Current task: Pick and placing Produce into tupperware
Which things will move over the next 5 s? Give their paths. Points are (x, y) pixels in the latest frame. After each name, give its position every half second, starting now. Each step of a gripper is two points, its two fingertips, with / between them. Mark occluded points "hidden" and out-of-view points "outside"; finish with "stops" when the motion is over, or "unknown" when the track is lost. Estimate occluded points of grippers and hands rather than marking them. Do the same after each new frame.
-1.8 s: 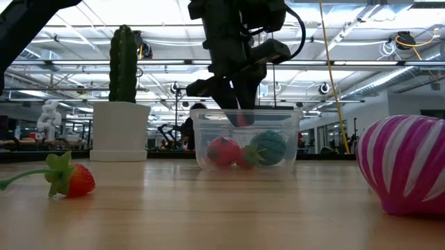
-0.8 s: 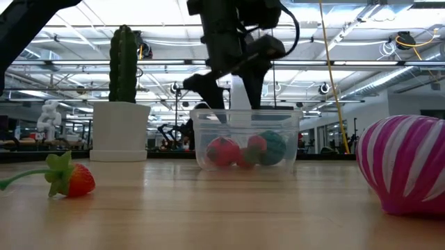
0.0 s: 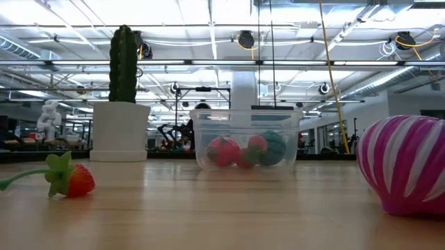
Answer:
long-stemmed toy strawberry: (68, 178) (68, 178) (68, 178) (68, 178) (69, 178) (71, 178) (74, 178) (78, 178) (88, 109) (164, 49) (230, 58)
robot's left gripper: outside outside (97, 72)/(126, 61) (29, 141)/(69, 149) (33, 182)/(72, 204) (63, 180)/(93, 201) (63, 183)/(81, 198) (68, 185)/(78, 193) (57, 142)/(66, 148) (153, 40)/(165, 34) (236, 61)/(246, 53)

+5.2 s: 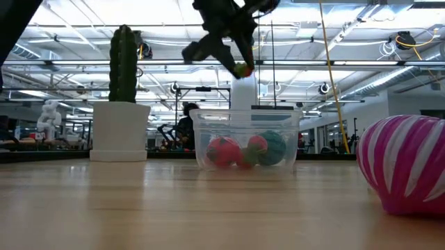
long-stemmed toy strawberry: (243, 70) (243, 106) (236, 124) (238, 125) (241, 125) (222, 153) stops
robot's left gripper: (242, 75)/(253, 68) (241, 110)/(253, 105) (235, 129)/(247, 125) (236, 131)/(249, 127) (239, 130)/(252, 126) (234, 122)/(257, 114) outside outside outside outside outside
robot's right gripper: outside outside outside outside outside outside outside outside/(352, 11) (377, 22)/(360, 49) (384, 67)/(385, 84) (383, 130)/(396, 143)

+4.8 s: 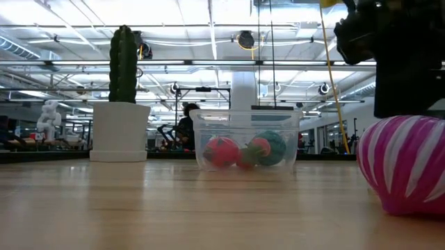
robot's right gripper: (385, 113)/(395, 127) (395, 148)/(410, 158) (394, 148)/(410, 158) (389, 147)/(405, 158) (402, 180)/(418, 187) (405, 182)/(418, 189) (405, 183)/(418, 190) (404, 183)/(419, 190) (408, 185)/(419, 190) (382, 154)/(392, 162) (298, 54)/(308, 76)

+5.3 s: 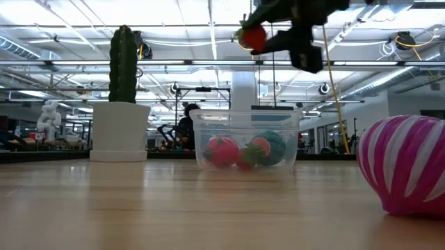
small pinkish-red toy fruit: (259, 147) (259, 147) (259, 147) (259, 147) (259, 147) (259, 147) (262, 151) (269, 159) stops
large red toy strawberry: (251, 36) (253, 42) (262, 79) (262, 106) (259, 113) (261, 114) (262, 123) (261, 142) stops
robot's right gripper: (249, 26)/(256, 48) (252, 29)/(256, 42) (257, 73)/(259, 82) (264, 118)/(266, 124) (256, 113)/(257, 120) (259, 114)/(260, 121) (263, 117)/(264, 122) (261, 118)/(262, 125) (233, 25)/(231, 43) outside outside

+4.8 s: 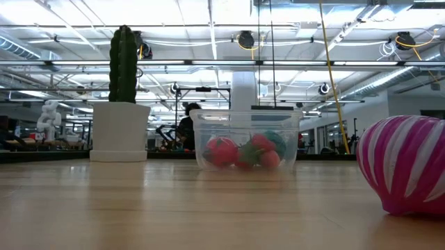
robot's left gripper: outside outside (341, 21)/outside (357, 7)/outside (350, 25)/outside (326, 48)/outside (322, 51)/outside (322, 52)/outside (331, 114)/outside (349, 135)/outside (360, 166)/outside

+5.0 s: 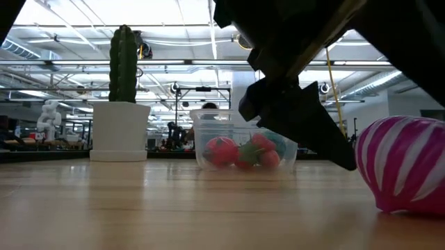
purple striped toy onion: (410, 165) (401, 166) (398, 167) (390, 164) (382, 161) (374, 156) (368, 141) (300, 75) (246, 54) (223, 91) (219, 111)
robot's left gripper: (360, 166)/outside (357, 192)/outside (349, 196)/outside (344, 196)/outside (359, 191)/outside (368, 188)/(441, 182) (362, 181)/(437, 170) (299, 107)/(335, 85) (244, 64)/(262, 51) (223, 103)/(237, 100) (221, 126)/(236, 122)

